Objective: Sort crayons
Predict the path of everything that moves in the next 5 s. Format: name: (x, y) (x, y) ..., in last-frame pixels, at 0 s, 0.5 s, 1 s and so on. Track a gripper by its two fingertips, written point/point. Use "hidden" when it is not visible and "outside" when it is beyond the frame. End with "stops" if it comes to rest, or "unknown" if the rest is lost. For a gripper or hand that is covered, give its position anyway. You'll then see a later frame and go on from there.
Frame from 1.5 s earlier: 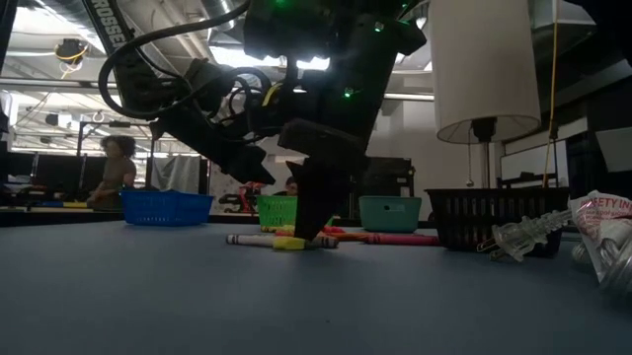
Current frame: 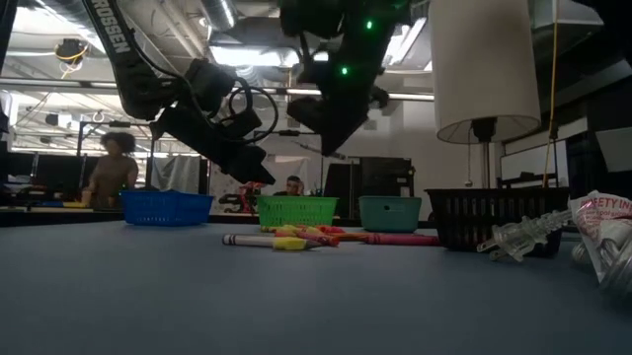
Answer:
gray crayon: (319, 151) (363, 169) (372, 173) hidden hidden hidden hidden hidden hidden hidden hidden
gray crayon: (272, 242) (272, 242) (272, 242) (272, 242) (272, 242) (272, 242) (272, 242) (272, 241) (277, 231) (296, 182) (315, 133)
robot's left gripper: (271, 179)/(274, 181) (271, 179)/(274, 181) (284, 172)/(287, 174) (297, 141)/(295, 137) (246, 164)/(236, 159) (242, 189)/(233, 187) (242, 232)/(234, 234) (235, 255)/(229, 256) (232, 253)/(232, 253) (256, 200)/(256, 200) (308, 146)/(308, 146)
robot's right gripper: (326, 153)/(327, 152) (367, 171)/(369, 170) (371, 175)/(372, 175) (366, 177)/(377, 173) (365, 178)/(378, 173) (365, 178)/(378, 173) (365, 178)/(378, 173) (365, 178)/(378, 173) (351, 167)/(363, 161) (385, 113)/(391, 108) (411, 89)/(411, 84)

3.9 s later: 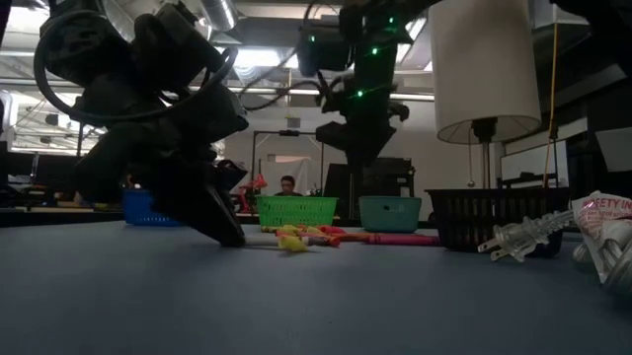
gray crayon: (274, 241) (293, 192) (312, 143) (336, 109) (370, 131) (360, 171) (365, 176) hidden hidden hidden hidden
robot's left gripper: (231, 256)/(231, 256) (247, 209)/(247, 209) (301, 158)/(301, 158) (327, 102)/(327, 101) (369, 134)/(370, 134) (360, 176)/(361, 175) (368, 181)/(371, 179) (372, 178)/(377, 175) (361, 174)/(364, 171) (285, 154)/(285, 150) (239, 142)/(236, 136)
robot's right gripper: (353, 173)/(366, 166) (375, 123)/(383, 117) (409, 93)/(410, 88) (409, 84)/(408, 80) (406, 83)/(405, 80) (405, 82)/(405, 79) (404, 82)/(404, 79) (403, 82)/(403, 79) (408, 84)/(406, 80) (388, 101)/(385, 98) (351, 174)/(350, 175)

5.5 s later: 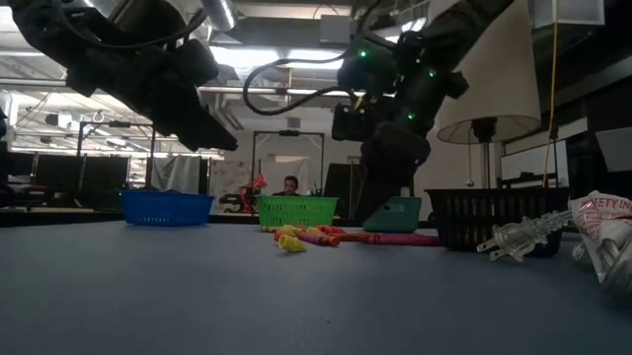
orange crayon: (345, 237) (342, 237) (340, 237) (317, 207) (297, 171) (298, 167) (299, 168) hidden hidden hidden hidden
red-orange crayon: (315, 237) (308, 237) (301, 238) stops
robot's left gripper: (237, 146)/(234, 142) (235, 146)/(232, 142) (235, 147)/(231, 143) (234, 148)/(231, 144) (237, 150)/(235, 147) (243, 146)/(241, 144) (249, 137)/(247, 135) (262, 148)/(262, 146) (282, 195)/(282, 194) (268, 228)/(268, 229) (262, 235)/(261, 235)
robot's right gripper: (355, 220)/(354, 221) (347, 244)/(346, 243) (345, 243)/(345, 243) (299, 195)/(300, 195) (288, 158)/(289, 158) (297, 166)/(298, 166) (296, 166)/(297, 166) stops

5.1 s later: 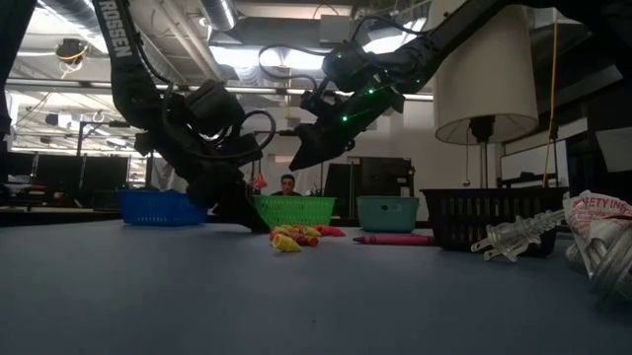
yellow crayon: (284, 230) (284, 230) (281, 215) (284, 170) (234, 163) (176, 181) hidden hidden hidden hidden hidden
red-orange crayon: (301, 238) (301, 238) (301, 238) (301, 238) (301, 238) (301, 238) (301, 238) (301, 238) (301, 238) (304, 238) (315, 238)
robot's left gripper: (261, 235)/(261, 236) (261, 236)/(261, 236) (258, 215)/(258, 214) (268, 171)/(268, 171) (221, 160)/(221, 160) (167, 177)/(167, 178) stops
robot's right gripper: (292, 166)/(301, 165) (283, 163)/(292, 162) (267, 100)/(276, 103) (271, 47)/(277, 56) (272, 42)/(275, 53) (272, 58)/(275, 73) (268, 160)/(285, 168) (288, 218)/(307, 218) (291, 222)/(310, 221) (292, 224)/(312, 224) (296, 240)/(316, 239)

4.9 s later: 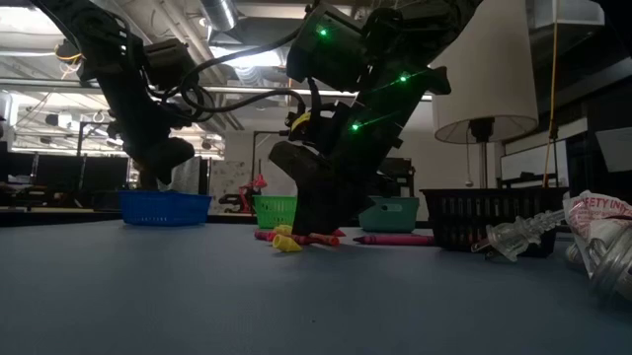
red-orange crayon: (315, 238) (316, 238) (321, 238) (299, 198) (279, 158) (298, 167) (301, 169) hidden hidden hidden hidden
robot's left gripper: (164, 178)/(169, 182) (165, 179)/(170, 182) (164, 179)/(170, 182) (166, 179)/(171, 182) (167, 179)/(172, 181) (167, 179)/(172, 181) (167, 178)/(173, 181) (200, 170)/(206, 171) (220, 166)/(219, 164) (242, 143)/(235, 141) (268, 196)/(260, 197)
robot's right gripper: (296, 240)/(316, 239) (301, 240)/(312, 239) (306, 237)/(307, 237) (294, 195)/(295, 195) (271, 151)/(273, 151) (295, 162)/(296, 162) (295, 163)/(296, 163) (291, 163)/(300, 163) (280, 153)/(289, 156) (268, 65)/(275, 72) outside/(284, 8)

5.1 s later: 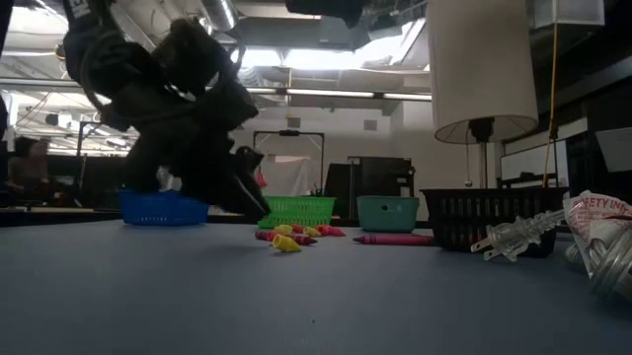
magenta crayon: (285, 238) (285, 238) (291, 238) (300, 237) (314, 224) (361, 171) (426, 105) (461, 126) hidden hidden hidden
robot's left gripper: (269, 210)/(261, 211) (281, 217)/(275, 218) (272, 235)/(266, 237) (264, 250)/(260, 251) (277, 236)/(277, 236) (337, 172)/(337, 171) (388, 103)/(388, 103) (444, 131)/(444, 130) (451, 145)/(458, 140) (450, 144)/(459, 139) (451, 135)/(460, 129)
robot's right gripper: outside/(287, 5) outside/(299, 11) (307, 5)/(305, 22) (312, 13)/(310, 30) (368, 73)/(365, 86) (397, 84)/(393, 92) (431, 98)/(425, 101) (433, 81)/(429, 82) stops

